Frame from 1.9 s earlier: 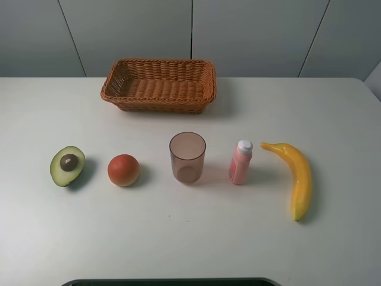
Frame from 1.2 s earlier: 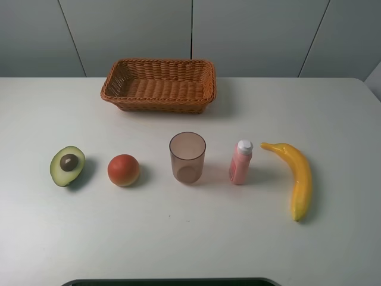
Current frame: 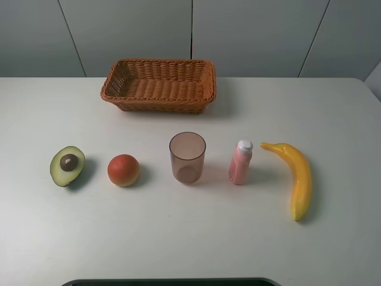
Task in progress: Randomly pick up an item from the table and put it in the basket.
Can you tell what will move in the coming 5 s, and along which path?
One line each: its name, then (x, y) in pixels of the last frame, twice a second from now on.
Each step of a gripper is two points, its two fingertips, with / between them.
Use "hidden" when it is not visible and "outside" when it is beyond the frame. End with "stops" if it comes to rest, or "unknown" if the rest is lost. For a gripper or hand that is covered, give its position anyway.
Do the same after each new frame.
yellow banana: (297, 173) (297, 173) (297, 173) (296, 175) (296, 177) (296, 176) (298, 126) (271, 39) (218, 26) (185, 52) (158, 72)
black robot gripper: outside (374, 98)/(380, 95) (314, 142)/(359, 139) (300, 159)/(338, 156) (294, 170)/(318, 167) (290, 174)/(308, 171) (294, 125)/(313, 122) (266, 40)/(285, 37) (212, 32)/(229, 26) (185, 64)/(194, 55) (164, 88)/(168, 76)

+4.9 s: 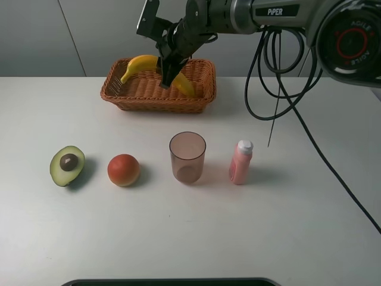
yellow banana: (159, 71) (157, 76) (155, 82) (154, 85) stops

